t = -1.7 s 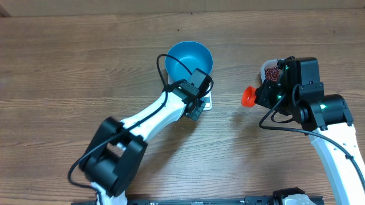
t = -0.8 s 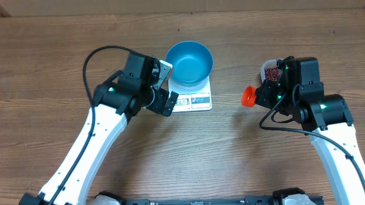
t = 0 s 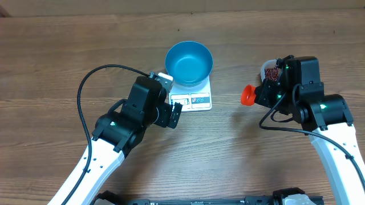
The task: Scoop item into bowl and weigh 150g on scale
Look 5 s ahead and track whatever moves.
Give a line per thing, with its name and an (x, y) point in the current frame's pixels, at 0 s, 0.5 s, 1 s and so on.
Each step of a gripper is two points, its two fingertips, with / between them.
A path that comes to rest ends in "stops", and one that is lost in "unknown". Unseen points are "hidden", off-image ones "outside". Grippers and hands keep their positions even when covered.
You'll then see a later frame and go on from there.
orange measuring scoop: (251, 96) (251, 97) (251, 98) (251, 99) (252, 100) (263, 101) (288, 85) (292, 77) (290, 78) (287, 80) (285, 77)
robot's right gripper: (258, 92)/(258, 92) (258, 92)/(258, 92) (258, 93)/(258, 93) (258, 94)/(258, 94) (258, 94)/(258, 94) (267, 98)/(267, 98) (299, 75)/(299, 75) (297, 66)/(297, 66) (294, 70)/(294, 70) (286, 72)/(286, 72) (285, 74)/(285, 74)

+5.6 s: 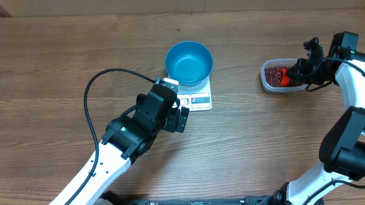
orange measuring scoop: (285, 77) (282, 76) (279, 76) (279, 76) (278, 76) (277, 76) (277, 76) (283, 75) (287, 72) (285, 66) (272, 62)
robot's right gripper: (287, 75)/(287, 75) (281, 76)/(281, 76) (281, 76)/(281, 76) (284, 76)/(284, 76) (286, 79)/(286, 79) (284, 79)/(284, 79) (286, 79)/(286, 79) (294, 78)/(294, 78) (299, 77)/(299, 77) (298, 73)/(298, 73) (288, 69)/(288, 69)

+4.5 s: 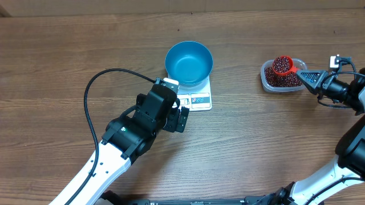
orange measuring scoop: (285, 66) (271, 62) (237, 64) (218, 61) (207, 55) (194, 55) (196, 51) (195, 48) (193, 46) stops
robot's right gripper: (298, 73)/(298, 73) (284, 69)/(284, 69) (241, 70)/(241, 70) (240, 63)/(240, 63) (219, 59)/(219, 59) (210, 56)/(210, 56) stops

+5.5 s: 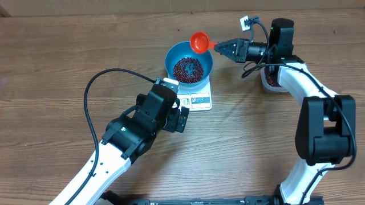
orange measuring scoop: (202, 43) (255, 47) (293, 52) hidden hidden hidden hidden (284, 77) (281, 75) (278, 75) (278, 74)
robot's right gripper: (218, 47)/(218, 47) (255, 45)/(255, 45) (292, 70)/(292, 70) (290, 80)/(290, 80) (293, 80)/(293, 80) (286, 79)/(286, 79) (277, 80)/(277, 80) (287, 82)/(287, 82) (279, 85)/(279, 85) (274, 83)/(274, 83) (279, 83)/(279, 83)

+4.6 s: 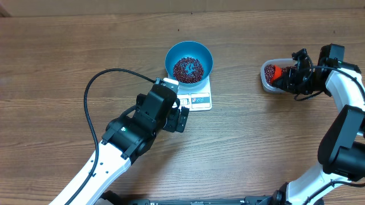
orange measuring scoop: (277, 75) (278, 74) (283, 74) (280, 68) (255, 64) (229, 60) (209, 56) (203, 54) (198, 52) (196, 47) (198, 43)
robot's right gripper: (274, 83)/(274, 83) (281, 83)/(281, 83) (289, 84)/(289, 84) (286, 79)/(286, 79) (274, 70)/(274, 70) (236, 73)/(236, 73) (220, 64)/(220, 64) (210, 65)/(210, 65) (211, 64)/(211, 64) (212, 56)/(212, 56) (212, 52)/(212, 52)

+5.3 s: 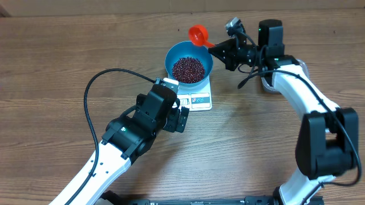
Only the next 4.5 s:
orange measuring scoop: (200, 36) (237, 52) (274, 67) (279, 72) (279, 73) (279, 73) (279, 73) (278, 74) (285, 71) (289, 74)
robot's right gripper: (214, 49)/(214, 49) (282, 58)/(282, 58) (285, 78)/(285, 78) (282, 77)/(285, 77) (282, 74)/(286, 74) (283, 70)/(287, 70) (283, 70)/(283, 70) (283, 71)/(283, 71) (290, 69)/(290, 69) (295, 69)/(295, 69)

